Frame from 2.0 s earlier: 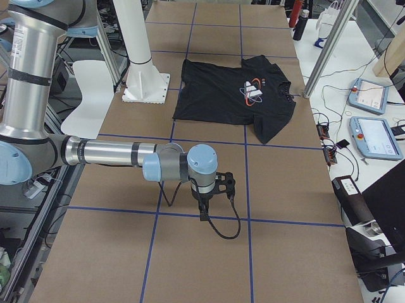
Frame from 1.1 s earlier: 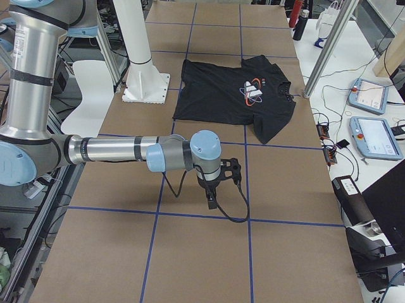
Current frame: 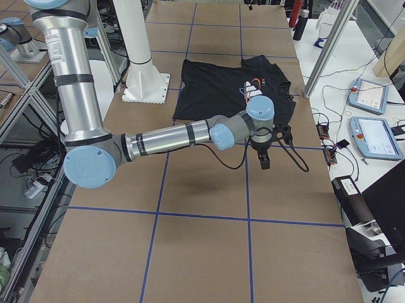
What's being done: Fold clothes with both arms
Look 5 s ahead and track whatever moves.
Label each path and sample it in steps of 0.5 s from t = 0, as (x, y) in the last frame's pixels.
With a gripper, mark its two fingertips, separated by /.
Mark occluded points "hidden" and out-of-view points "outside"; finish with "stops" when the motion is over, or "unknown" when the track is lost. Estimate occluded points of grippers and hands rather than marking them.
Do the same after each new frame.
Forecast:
robot's left gripper: (259, 6)/(251, 11) (258, 16)/(250, 21) stops
robot's right gripper: (258, 148)/(264, 166) (266, 125)/(268, 140) (269, 130)/(268, 144) (268, 132)/(267, 144) (266, 134)/(265, 145) (265, 135)/(265, 143) (267, 136)/(267, 136) (272, 122)/(272, 122) (274, 106)/(274, 107) (273, 103)/(273, 103) (274, 102)/(274, 102)

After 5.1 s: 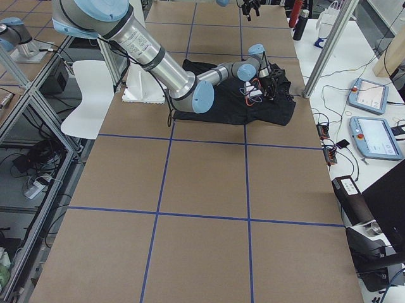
robot's left gripper: (257, 17)/(249, 22) (257, 18)/(250, 22) (259, 29)/(255, 34) (261, 41)/(259, 47) (261, 50)/(260, 55) (262, 53)/(261, 57) (261, 54)/(261, 57) (262, 56)/(262, 56) (262, 54)/(262, 54) (262, 52)/(262, 52) (261, 64)/(261, 64)
robot's right gripper: (274, 102)/(273, 102) (275, 95)/(271, 102) (276, 91)/(273, 100) (269, 104)/(269, 116) (263, 120)/(265, 133) stops

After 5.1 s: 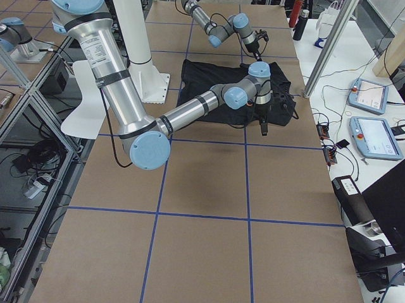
robot's left gripper: (262, 66)/(262, 66) (263, 71)/(263, 71) (261, 70)/(261, 71) (253, 56)/(250, 63) (235, 50)/(230, 55) (216, 48)/(211, 53) (197, 55)/(194, 59) (189, 60)/(188, 63) stops
robot's right gripper: (262, 122)/(264, 135) (262, 122)/(264, 135) (262, 122)/(264, 135) (254, 110)/(254, 123) (225, 98)/(222, 111) (197, 95)/(192, 108) (192, 94)/(187, 107) (192, 93)/(187, 106) (192, 93)/(187, 106) (191, 95)/(187, 108) (191, 98)/(186, 111)

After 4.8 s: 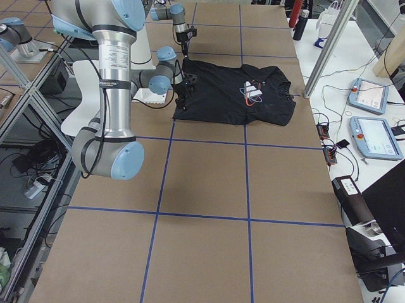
robot's right gripper: (191, 98)/(186, 110) (189, 102)/(185, 115) (183, 107)/(178, 118) (177, 112)/(174, 120) (175, 114)/(173, 120) (174, 115)/(172, 120) (173, 117)/(172, 121) (174, 117)/(173, 121) (174, 116)/(173, 120) (175, 117)/(174, 119) (179, 111)/(179, 112)

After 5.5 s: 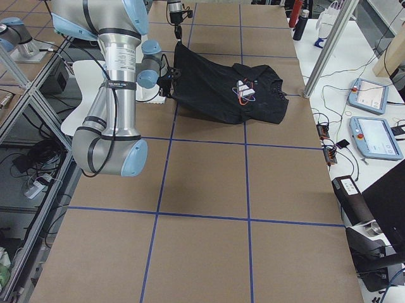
black printed T-shirt: (225, 88) (210, 88) (203, 89) (210, 89) (218, 89) (224, 90) (224, 93) stops
robot's left gripper: (179, 46)/(179, 46) (157, 40)/(157, 40) (167, 41)/(167, 41) (199, 51)/(199, 51) (226, 45)/(226, 45) (241, 47)/(241, 47) (247, 54)/(247, 54) (250, 59)/(249, 59) (250, 60)/(250, 60) (251, 59)/(251, 59) (251, 55)/(249, 59)
robot's right gripper: (168, 96)/(168, 97) (142, 77)/(142, 77) (159, 78)/(159, 79) (194, 83)/(194, 83) (219, 84)/(218, 84) (234, 86)/(234, 86) (246, 99)/(246, 99) (249, 111)/(249, 111) (249, 113)/(249, 114) (250, 114)/(250, 114) (253, 109)/(250, 116)

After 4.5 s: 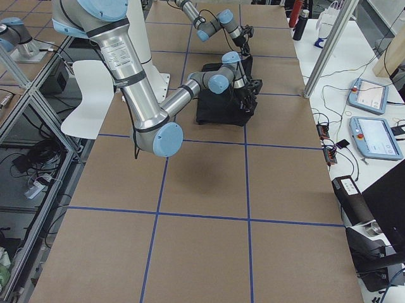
black printed T-shirt: (226, 94) (226, 95) (227, 95) (227, 95) (227, 95) (226, 94) (226, 93) (228, 91) (237, 85) (246, 79) (254, 74)
robot's left gripper: (251, 59)/(251, 59) (251, 55)/(249, 59) (240, 46)/(236, 52) (222, 54)/(217, 58) (209, 64)/(207, 67) (207, 66)/(205, 69) (205, 67)/(205, 67) (220, 57)/(220, 57) (256, 50)/(256, 50) (273, 49)/(273, 50) (270, 39)/(266, 46)
robot's right gripper: (250, 114)/(250, 114) (253, 109)/(250, 116) (253, 101)/(249, 113) (252, 100)/(248, 112) (252, 99)/(248, 111) (251, 99)/(248, 111) (251, 99)/(248, 111) (251, 99)/(247, 111) (251, 99)/(247, 111) (250, 97)/(246, 109) (254, 91)/(249, 103)

